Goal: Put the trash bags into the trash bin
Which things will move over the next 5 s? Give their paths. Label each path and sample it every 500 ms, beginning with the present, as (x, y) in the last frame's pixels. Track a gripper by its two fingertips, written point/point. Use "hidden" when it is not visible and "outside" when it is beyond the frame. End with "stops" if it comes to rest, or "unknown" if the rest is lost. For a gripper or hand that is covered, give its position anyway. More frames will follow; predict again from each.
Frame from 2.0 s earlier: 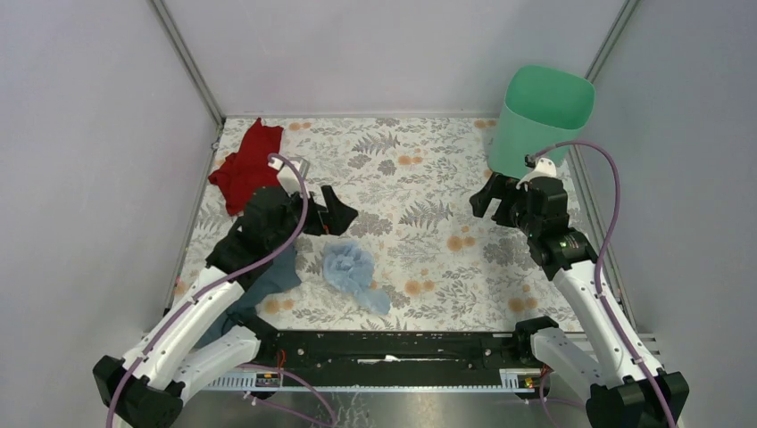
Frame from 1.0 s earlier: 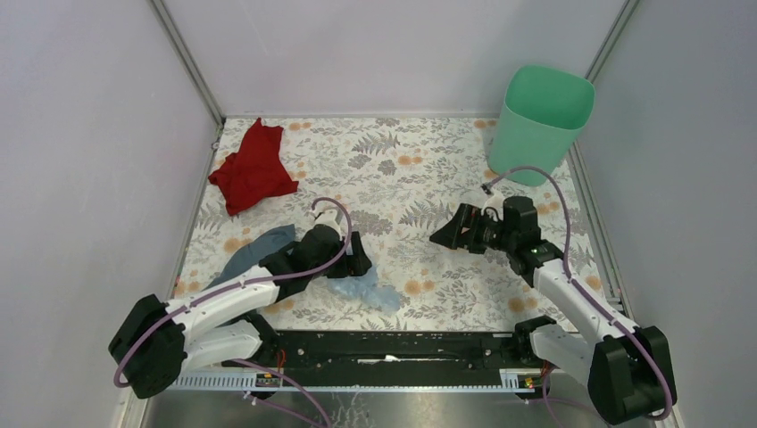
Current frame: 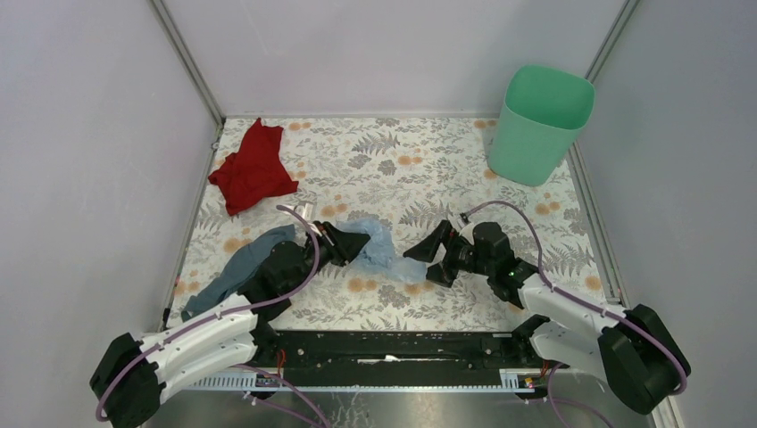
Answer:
light blue plastic trash bag: (376, 249) (380, 254) (391, 261) (395, 265) (398, 265) (376, 186) (380, 235) (400, 249) (408, 244) (416, 244) (395, 234)
robot's left gripper: (364, 234)/(369, 235) (366, 232)/(370, 233) (348, 234)/(376, 232) (337, 242)/(363, 233) (366, 256)/(370, 253) (329, 141)/(329, 141) (324, 229)/(324, 229) (321, 225)/(350, 220) (359, 266)/(387, 267) (370, 244)/(391, 245) (348, 220)/(348, 220)
robot's right gripper: (404, 254)/(417, 273) (403, 243)/(409, 266) (416, 271)/(416, 271) (426, 278)/(426, 278) (429, 279)/(429, 279) (441, 160)/(441, 160) (446, 244)/(446, 244) (454, 233)/(454, 233) (456, 235)/(456, 235) (456, 243)/(456, 243) (458, 251)/(458, 251)

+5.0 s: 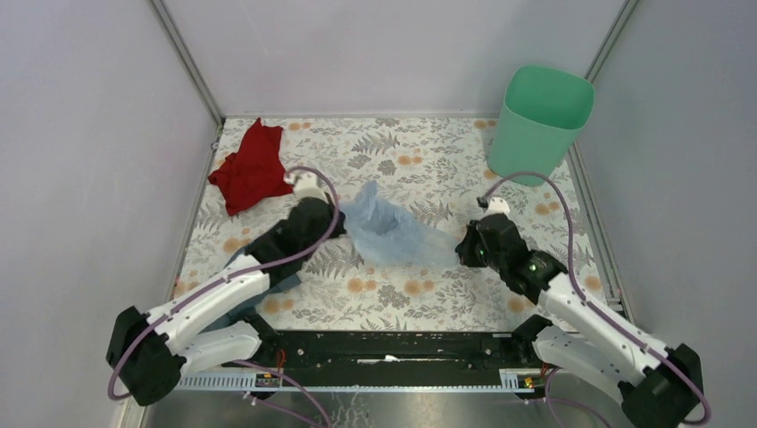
light blue plastic trash bag: (393, 233) (377, 141) (388, 241) (391, 239) (390, 239) (370, 247) (363, 253) (369, 199) (369, 132) (371, 125) (375, 165)
robot's left gripper: (342, 213)/(342, 213) (320, 165)/(320, 165) (333, 246)/(334, 245) (329, 208)/(357, 203) (342, 218)/(365, 216) (332, 220)/(332, 220) (327, 237)/(327, 237) (322, 94)/(322, 94) (317, 226)/(317, 226) (245, 85)/(245, 85) (320, 236)/(320, 236)
robot's right gripper: (457, 248)/(457, 248) (452, 169)/(452, 169) (448, 216)/(448, 216) (445, 223)/(445, 223) (444, 224)/(444, 224) (418, 236)/(434, 237) (413, 255)/(430, 259) (417, 121)/(417, 121) (431, 223)/(431, 223) (480, 77)/(480, 77) (437, 235)/(437, 235)

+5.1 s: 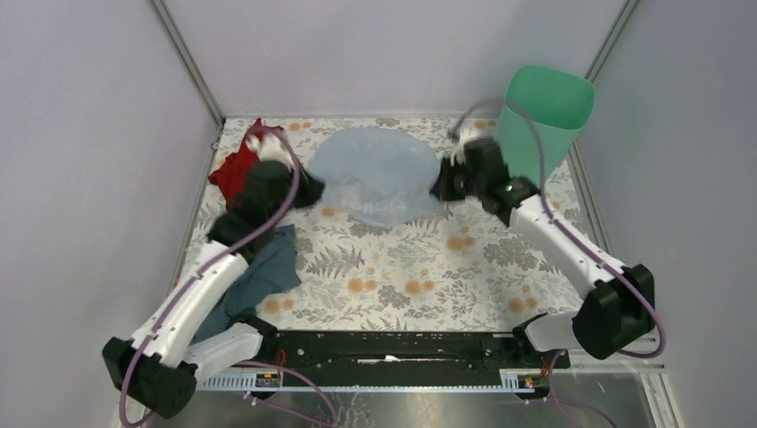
light blue plastic trash bag: (376, 176) (370, 119) (380, 175) (378, 85) (363, 177) (342, 208) (340, 211) (342, 210) (342, 209) (348, 203) (328, 210)
green plastic trash bin: (541, 123) (541, 123) (541, 123) (541, 123) (541, 123) (541, 123) (541, 123) (541, 123) (541, 123) (539, 132) (478, 161)
robot's left gripper: (323, 184)/(323, 184) (257, 127)/(257, 127) (330, 201)/(330, 201) (270, 131)/(270, 131) (313, 215)/(313, 215) (286, 194)/(286, 194) (295, 191)/(295, 191) (304, 193)/(304, 193) (304, 193)/(304, 193) (293, 182)/(293, 182) (264, 183)/(264, 183)
robot's right gripper: (430, 189)/(430, 189) (492, 110)/(492, 110) (437, 201)/(437, 201) (487, 120)/(487, 120) (430, 216)/(430, 216) (414, 202)/(420, 201) (447, 161)/(482, 158) (486, 95)/(524, 94) (495, 106)/(518, 104) (495, 112)/(497, 112) (427, 152)/(427, 152)

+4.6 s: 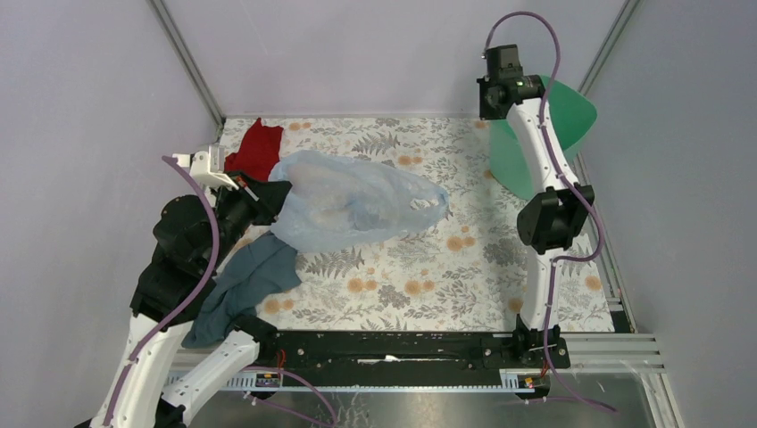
light blue plastic trash bag: (350, 201) (320, 214) (302, 229) (302, 227) (303, 229) (296, 228) (297, 232) (299, 235) (298, 232) (305, 215) (365, 131)
green plastic trash bin: (538, 135) (455, 171) (440, 180) stops
robot's left gripper: (290, 181)/(290, 181) (252, 184)/(252, 184) (248, 185)/(248, 185) (266, 188)/(266, 188) (281, 194)/(281, 194) (300, 204)/(300, 204) (292, 199)/(292, 199) (294, 201)/(294, 201) (295, 200)/(295, 200) (240, 187)/(273, 183) (223, 184)/(260, 180)
robot's right gripper: (488, 116)/(488, 116) (413, 167)/(413, 167) (387, 191)/(405, 183) (389, 232)/(414, 219) (338, 250)/(360, 243) (268, 251)/(301, 232) (262, 235)/(293, 220) (269, 241)/(296, 226) (272, 226)/(289, 217) (286, 199)/(286, 199) (383, 70)/(383, 70)

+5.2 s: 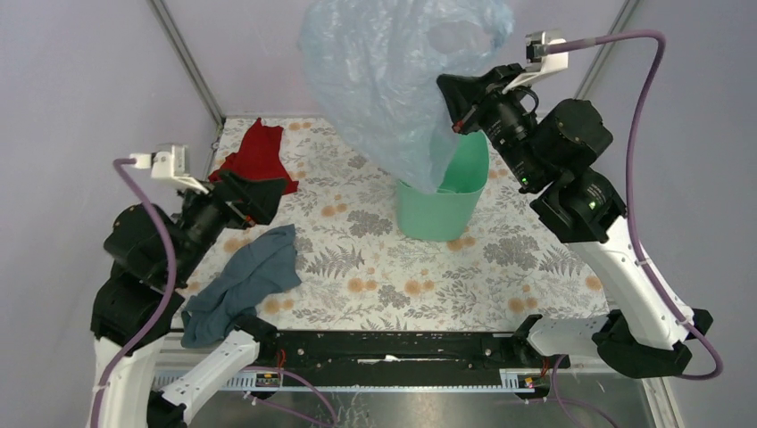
light blue plastic trash bag: (403, 79) (412, 103) (437, 125) (443, 133) (455, 144) (456, 151) (451, 151) (452, 147) (450, 147) stops
robot's left gripper: (252, 178)/(286, 176) (308, 158)/(334, 157) (335, 119)/(362, 117) (357, 121)/(387, 121) (412, 132)/(430, 135) (436, 161)/(447, 164) (390, 125)/(426, 134) (447, 192)/(459, 200) (439, 168)/(451, 169) (385, 141)/(415, 145) (391, 109)/(413, 102)
robot's right gripper: (438, 76)/(438, 76) (434, 130)/(434, 130) (473, 107)/(473, 107) (484, 114)/(484, 114) (488, 100)/(488, 100) (466, 109)/(466, 109) (473, 98)/(473, 98) (472, 96)/(472, 96) (462, 99)/(462, 99) (465, 109)/(465, 109) (473, 125)/(473, 125)

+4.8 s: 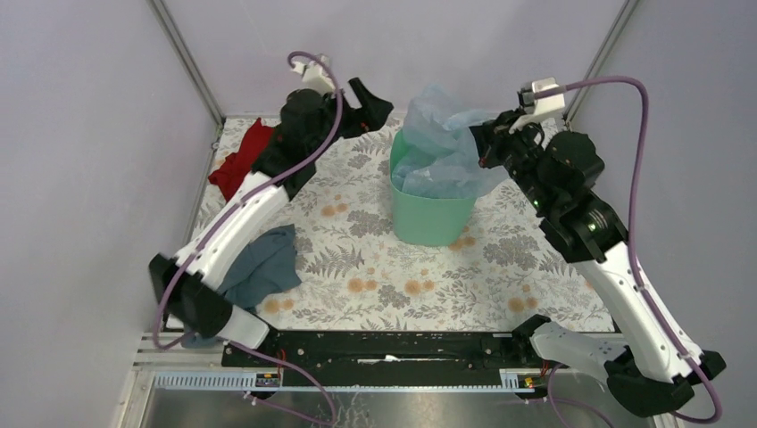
light blue plastic trash bag: (445, 150) (449, 155) (438, 163) (437, 167) (439, 190) (417, 191) (407, 186) (408, 187) (408, 191) (405, 192) (402, 198)
green plastic trash bin: (434, 184) (434, 184) (426, 187) (427, 191) (434, 216) (413, 213) (402, 211) stops
robot's left gripper: (363, 111)/(391, 104) (428, 143)/(444, 141) (375, 133)/(406, 134) (361, 156)/(388, 157) (384, 184)/(384, 184) (358, 216)/(358, 216) (348, 209)/(369, 201) (343, 197)/(376, 202) (404, 175)/(413, 178) (370, 191)/(370, 191) (372, 241)/(372, 241)
robot's right gripper: (472, 120)/(472, 120) (458, 125)/(458, 125) (442, 125)/(442, 125) (438, 128)/(438, 128) (429, 133)/(429, 133) (415, 141)/(415, 141) (401, 146)/(401, 146) (406, 152)/(406, 152) (404, 165)/(410, 163) (414, 177)/(443, 160) (402, 184)/(427, 155)

